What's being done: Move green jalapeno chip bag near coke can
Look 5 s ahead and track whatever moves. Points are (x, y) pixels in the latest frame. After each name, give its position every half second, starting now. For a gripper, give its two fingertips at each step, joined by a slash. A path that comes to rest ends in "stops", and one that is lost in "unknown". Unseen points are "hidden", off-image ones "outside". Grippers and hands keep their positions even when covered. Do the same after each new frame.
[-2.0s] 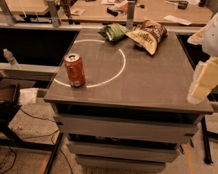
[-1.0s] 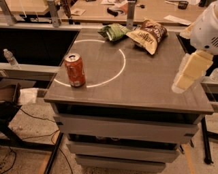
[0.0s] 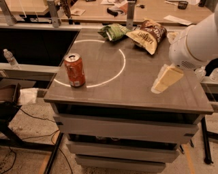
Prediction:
robot gripper: (154, 90)/(168, 35) (150, 84)/(168, 27) (148, 79)/(168, 21) (145, 76)/(167, 20) (142, 69)/(166, 18) (142, 60)/(165, 18) (137, 51)/(162, 19) (130, 48)/(151, 19) (127, 46)/(146, 19) (121, 46)/(141, 20) (116, 46)/(137, 20)

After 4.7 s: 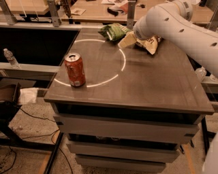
green jalapeno chip bag: (115, 32) (115, 32) (115, 32) (115, 32) (115, 32) (115, 32) (113, 32) (110, 32) (107, 32) (106, 31) (104, 30)
robot gripper: (120, 46)/(140, 20) (114, 46)/(136, 20) (111, 46)/(133, 20) (107, 45)/(129, 21) (101, 45)/(124, 21) (97, 47)/(120, 23) (97, 47)/(116, 24) (99, 45)/(113, 27) (105, 39)/(109, 33) (106, 36)/(109, 32) (106, 32)/(109, 29)

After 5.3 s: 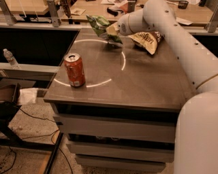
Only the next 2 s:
green jalapeno chip bag: (104, 30) (106, 27) (103, 30) (99, 34) (97, 40)
robot gripper: (107, 31)/(109, 28) (110, 28)/(112, 25) (109, 30)/(111, 27) (107, 34)/(109, 31) (105, 40)/(107, 36)

